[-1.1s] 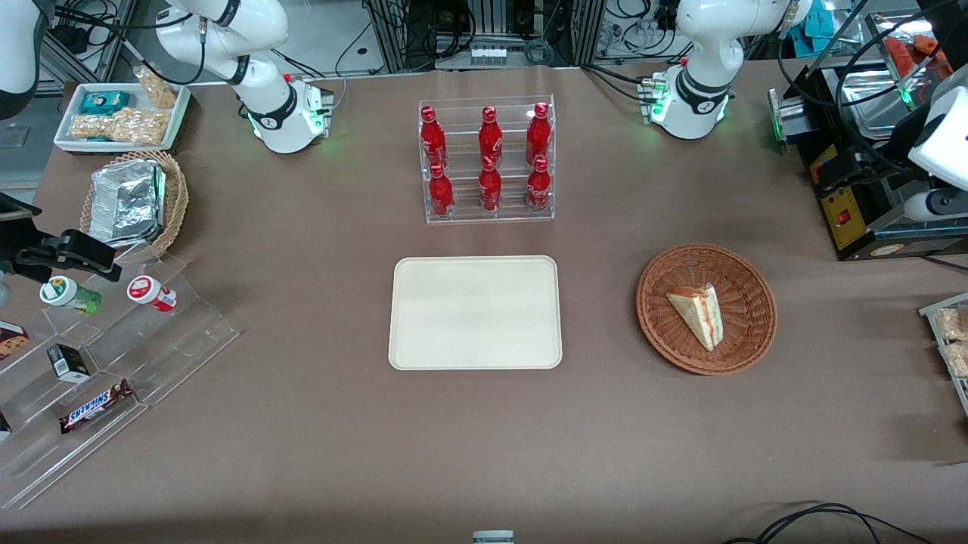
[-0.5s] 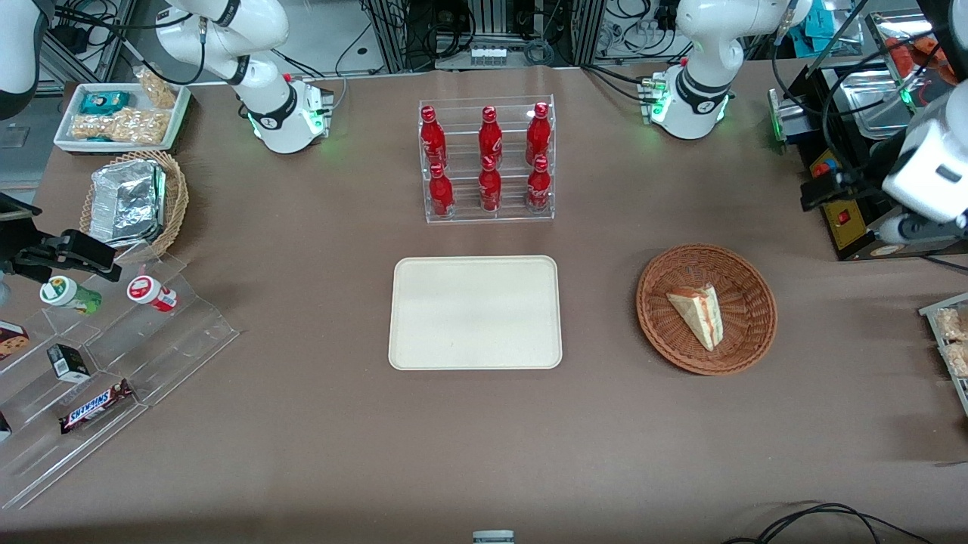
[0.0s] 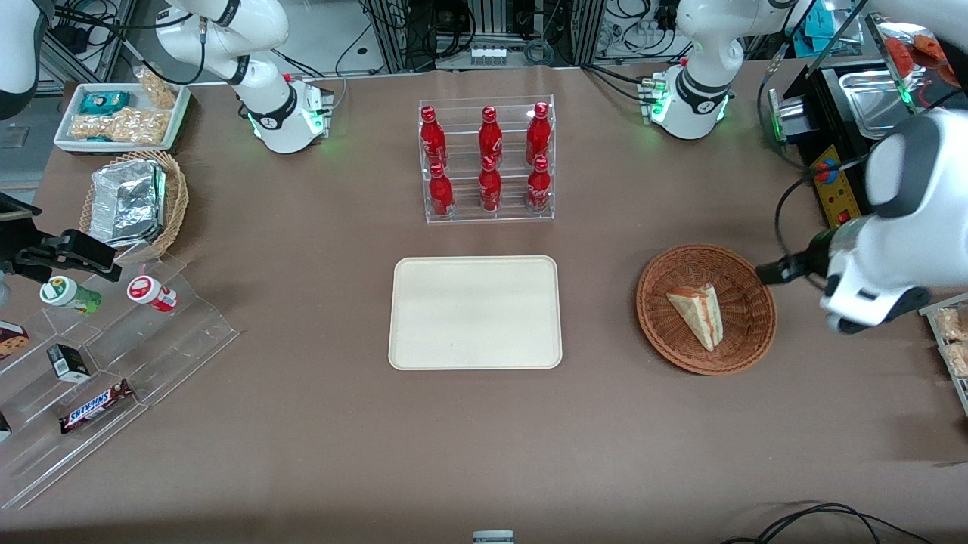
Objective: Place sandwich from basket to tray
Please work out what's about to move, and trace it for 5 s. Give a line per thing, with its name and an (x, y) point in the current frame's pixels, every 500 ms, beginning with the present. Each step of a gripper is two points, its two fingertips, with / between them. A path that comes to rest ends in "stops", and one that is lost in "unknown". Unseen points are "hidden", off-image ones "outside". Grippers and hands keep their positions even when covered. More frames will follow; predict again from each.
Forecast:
wedge sandwich: (699, 314) (699, 314) (699, 314) (700, 314) (705, 313) (671, 315) (578, 316) (500, 318) (482, 323) stops
gripper: (761, 272)/(809, 252) (703, 316)/(736, 290) (691, 309)/(722, 284) (687, 303)/(714, 281) (703, 297)/(708, 292) (670, 293)/(674, 291) (567, 275)/(572, 274) (492, 291)/(498, 290) (471, 301)/(492, 297) (478, 312)/(519, 297) (588, 281)/(641, 265)

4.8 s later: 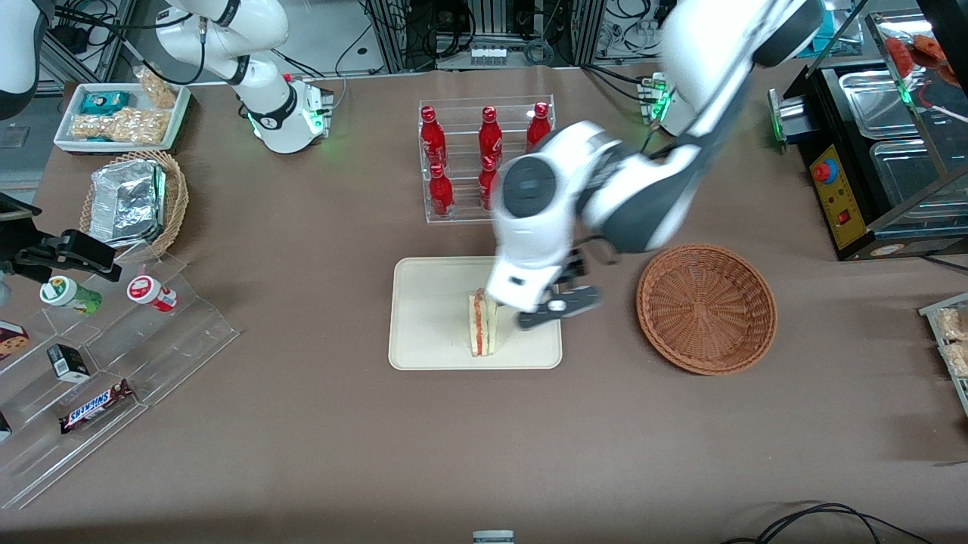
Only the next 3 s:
gripper: (520, 302)/(567, 284) (702, 264)/(759, 247) (790, 244)/(848, 221) (828, 223)/(886, 202) (819, 193)/(877, 174) (820, 203)/(879, 186) (818, 203)/(882, 193)

